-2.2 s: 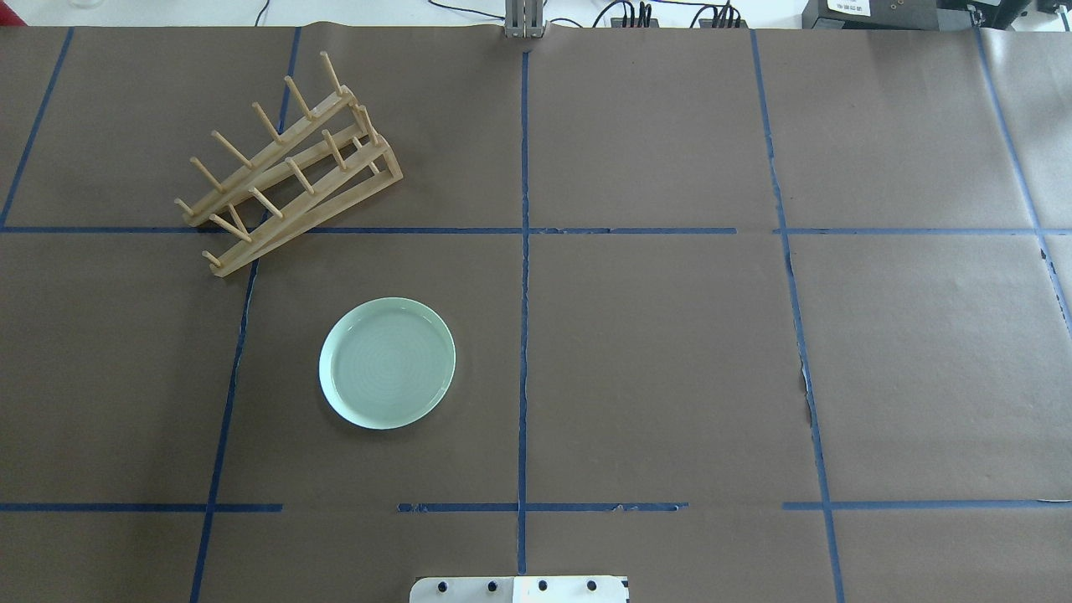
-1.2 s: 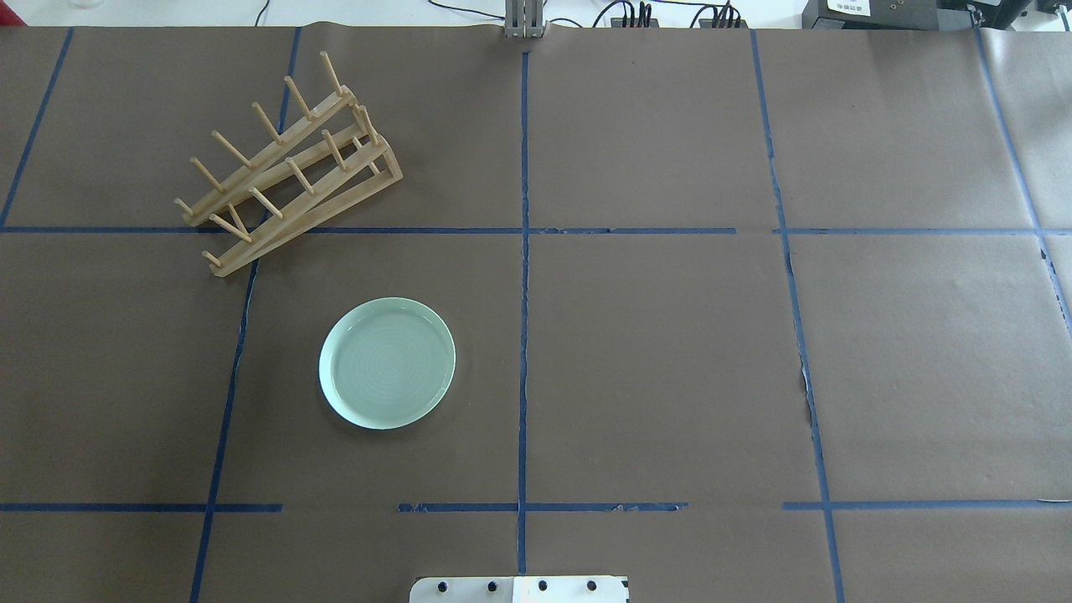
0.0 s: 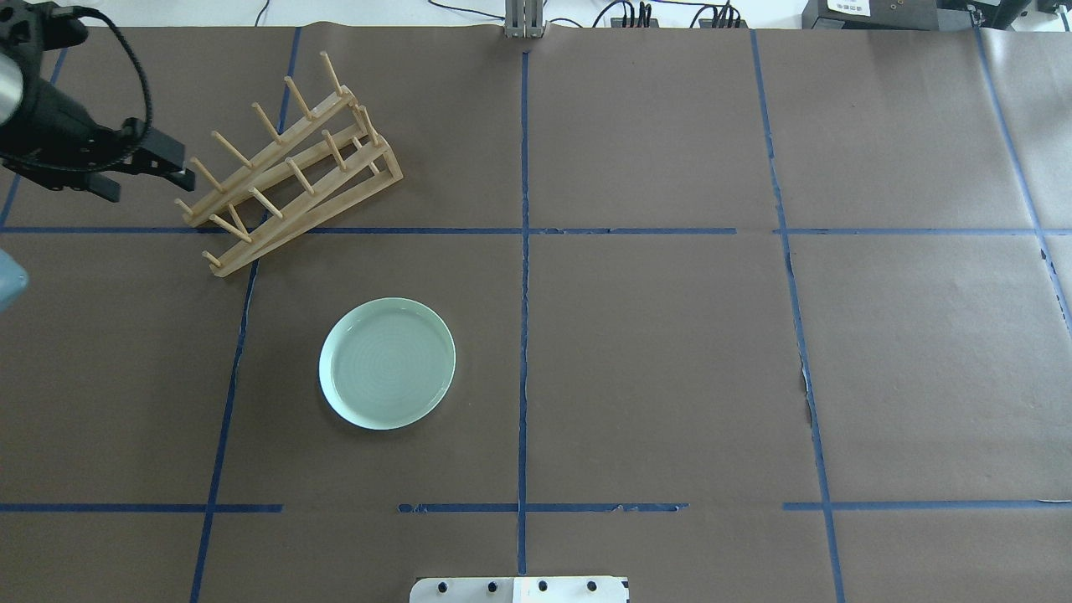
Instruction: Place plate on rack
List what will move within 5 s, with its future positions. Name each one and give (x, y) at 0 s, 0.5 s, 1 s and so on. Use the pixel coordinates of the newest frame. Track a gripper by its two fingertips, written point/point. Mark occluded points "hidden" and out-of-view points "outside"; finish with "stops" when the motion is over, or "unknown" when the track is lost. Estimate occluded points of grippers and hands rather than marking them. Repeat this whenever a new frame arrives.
pale green plate: (387, 363) (387, 363) (387, 363) (387, 363) (387, 363) (387, 363) (392, 361) (407, 293) (433, 160) (410, 50) (335, 15)
robot's left gripper: (122, 195)/(192, 186) (307, 235)/(376, 217) (394, 288)/(457, 273) (418, 338)/(474, 326) (434, 355)/(473, 347) (444, 355)/(458, 352) (449, 354)/(451, 354) (483, 303)/(485, 302) (501, 130)/(503, 129) outside outside

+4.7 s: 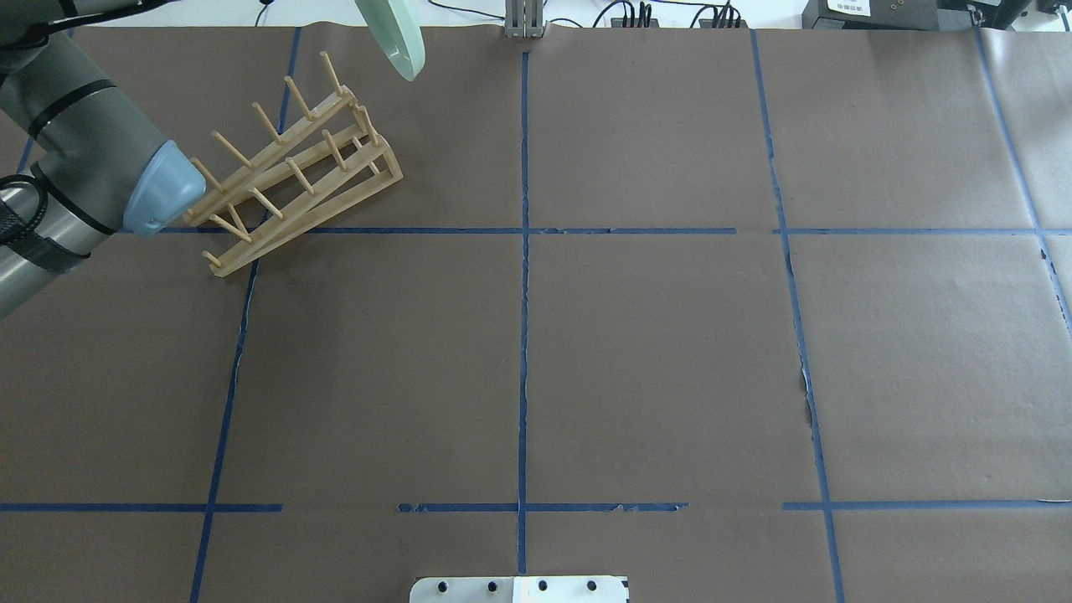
pale green plate: (384, 5) (308, 25) (305, 48) (312, 71) (323, 85) (331, 91) stops
robot's left gripper: outside outside outside (296, 21)/(296, 19) (310, 49)/(311, 48) (303, 69)/(310, 32) (262, 109)/(288, 59) (148, 153)/(210, 128) outside/(58, 167) outside outside

